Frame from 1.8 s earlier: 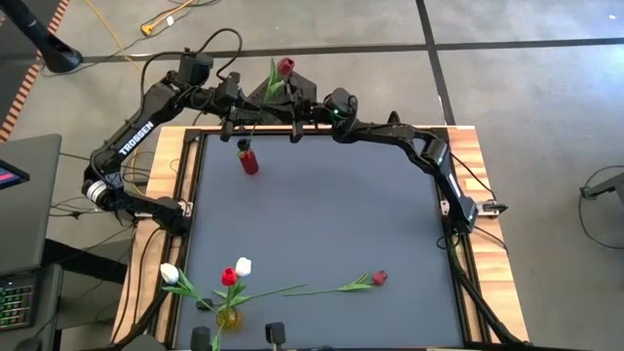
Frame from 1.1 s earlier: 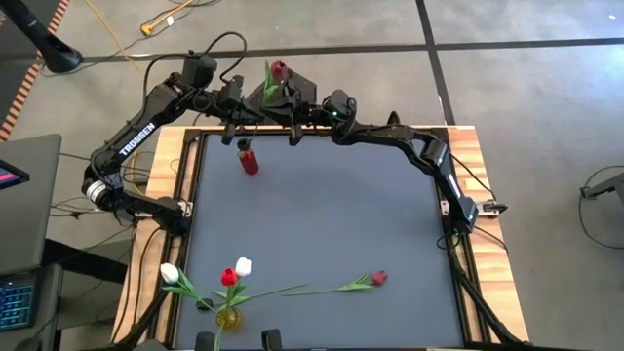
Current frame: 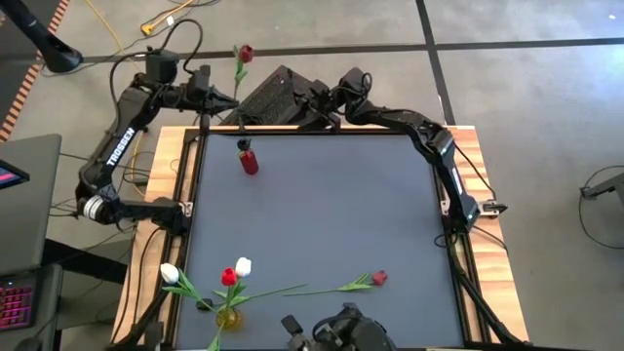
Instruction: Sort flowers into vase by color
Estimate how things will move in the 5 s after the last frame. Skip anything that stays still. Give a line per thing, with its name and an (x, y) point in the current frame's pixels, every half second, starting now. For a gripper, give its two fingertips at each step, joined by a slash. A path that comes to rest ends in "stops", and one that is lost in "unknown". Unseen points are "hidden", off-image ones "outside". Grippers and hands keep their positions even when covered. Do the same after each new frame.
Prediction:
dark red tulip: (239, 86) (238, 84) (224, 87) (216, 92) (220, 101) (227, 109) (234, 114) (241, 119) (246, 125) (246, 132) (246, 139)
robot's left gripper: (237, 105)/(237, 105) (238, 107)/(238, 107) (239, 113)/(239, 113) (231, 116)/(231, 116) (235, 125)/(235, 125) (239, 130)/(239, 130) (244, 137)/(244, 137) (249, 142)/(249, 142) (250, 144)/(250, 144) (244, 142)/(246, 145) (237, 137)/(243, 145)
robot's right gripper: (298, 129)/(289, 122) (301, 127)/(291, 120) (301, 132)/(291, 125) (300, 134)/(290, 127) (299, 136)/(289, 129) (297, 138)/(288, 131) (303, 139)/(292, 135) (323, 124)/(311, 116) stops

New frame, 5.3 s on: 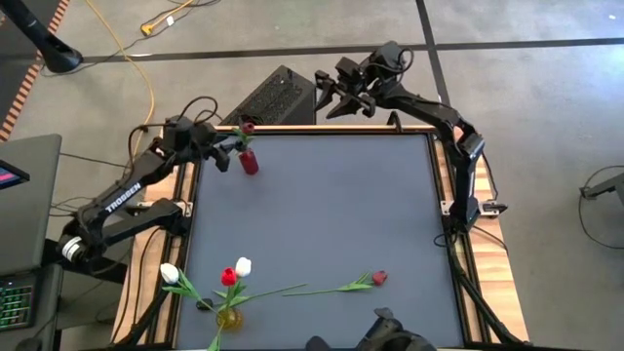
robot's left gripper: (228, 138)/(235, 145) (224, 138)/(232, 144) (220, 138)/(229, 144) (218, 153)/(226, 161) (214, 172)/(220, 181) (218, 174)/(222, 184) stops
robot's right gripper: (327, 118)/(314, 112) (329, 122)/(317, 115) (318, 167)/(306, 163) (287, 227)/(277, 222) (296, 265)/(297, 256) (307, 285)/(315, 282) (319, 302)/(322, 292) (331, 298)/(332, 289) (332, 294)/(334, 285) stops

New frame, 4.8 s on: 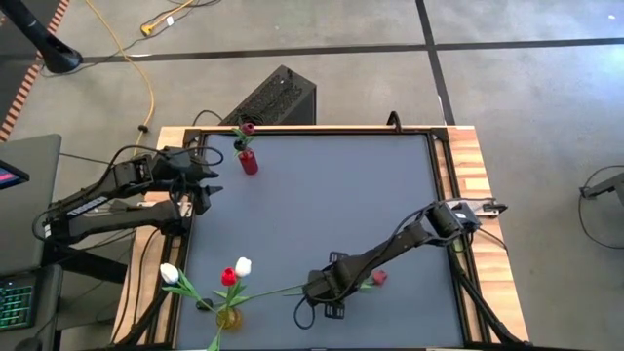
dark red tulip: (341, 288) (343, 287) (340, 245) (312, 218) (285, 190) (260, 167) (256, 168) (256, 171) (242, 140) (228, 116) (212, 102)
robot's left gripper: (219, 177)/(223, 188) (219, 177)/(222, 187) (221, 177)/(224, 187) (225, 195)/(225, 204) (244, 191)/(244, 200) (246, 187)/(246, 196) (248, 186)/(248, 193) (248, 190)/(248, 190) (249, 184)/(249, 184) (216, 121)/(216, 121) (215, 100)/(215, 100)
robot's right gripper: (333, 293)/(335, 285) (338, 290)/(338, 290) (331, 247)/(331, 247) (296, 203)/(296, 203) (280, 182)/(280, 182) (255, 175)/(255, 175) (252, 178)/(252, 178) (250, 179)/(250, 179) (251, 188)/(246, 186) (284, 195)/(280, 186) (315, 189)/(315, 182)

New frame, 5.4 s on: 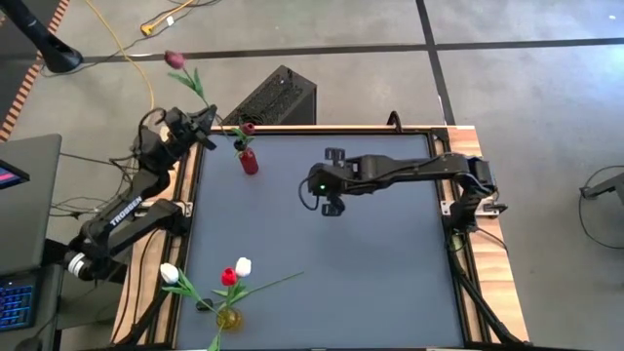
dark red tulip: (200, 92) (214, 100) (222, 103) (230, 106) (236, 112) (239, 119) (245, 129) stops
robot's left gripper: (215, 106)/(215, 106) (229, 112)/(229, 112) (235, 115)/(235, 115) (239, 119)/(239, 119) (242, 125)/(242, 125) (243, 126)/(245, 128) (243, 134)/(246, 137) (234, 142)/(237, 145) (223, 165)/(226, 168) (225, 195)/(227, 198) (227, 203)/(229, 206)
robot's right gripper: (320, 183)/(320, 179) (319, 185)/(319, 181) (319, 185)/(319, 180) (319, 185)/(319, 181) (318, 190)/(318, 185) (318, 190)/(318, 186) (318, 189)/(318, 185) (316, 198)/(316, 193) (312, 226)/(311, 222) (297, 251)/(297, 247) (281, 277)/(278, 268)

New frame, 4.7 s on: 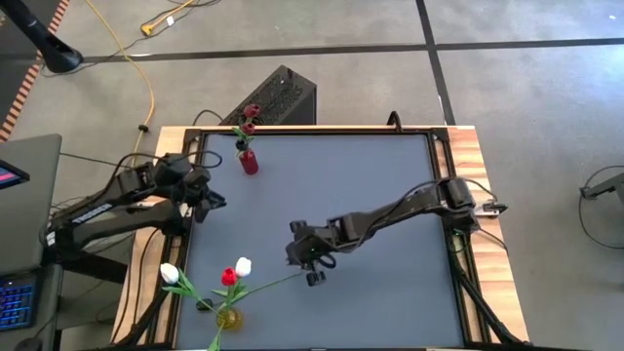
black tulip: (244, 293) (244, 293) (243, 293) (244, 292) (253, 270) (268, 222) (266, 193) (244, 178) (218, 166) (207, 163) (206, 162)
robot's left gripper: (225, 200)/(226, 204) (228, 203)/(230, 207) (229, 202)/(230, 207) (228, 202)/(229, 207) (229, 202)/(229, 206) (231, 198)/(232, 203) (233, 188)/(233, 192) (236, 184)/(234, 189) (246, 183)/(244, 189) (245, 179)/(244, 185) (243, 172)/(242, 178)
robot's right gripper: (290, 263)/(289, 259) (280, 285)/(276, 271) (283, 286)/(280, 273) (287, 282)/(286, 277) (299, 263)/(299, 263) (316, 227)/(316, 227) (313, 209)/(313, 209) (302, 191)/(302, 190) (267, 187)/(267, 187) (257, 185)/(257, 185) (257, 184)/(257, 184)

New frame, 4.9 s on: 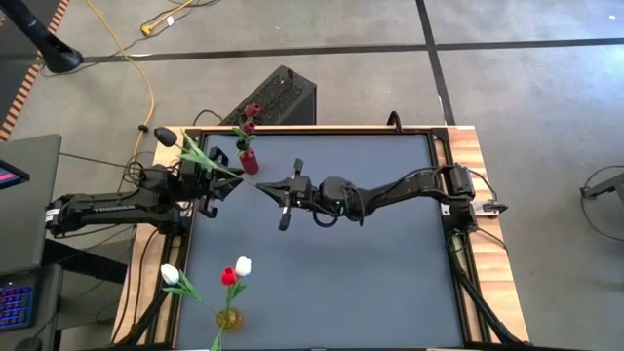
black tulip: (207, 162) (206, 161) (214, 156) (215, 140) (217, 124) (218, 107) (219, 112) (222, 118) (226, 124) (230, 131) (233, 136)
robot's left gripper: (244, 172)/(243, 178) (244, 174)/(244, 174) (245, 173)/(245, 173) (218, 143)/(218, 143) (221, 129)/(221, 129) (227, 124)/(227, 124) (231, 128)/(231, 128) (234, 133)/(234, 133) (239, 138)/(239, 138) (238, 139)/(240, 141) (235, 146)/(240, 151)
robot's right gripper: (257, 185)/(257, 185) (257, 186)/(258, 182) (270, 196)/(273, 179) (309, 173)/(313, 159) (314, 178)/(318, 164) stops

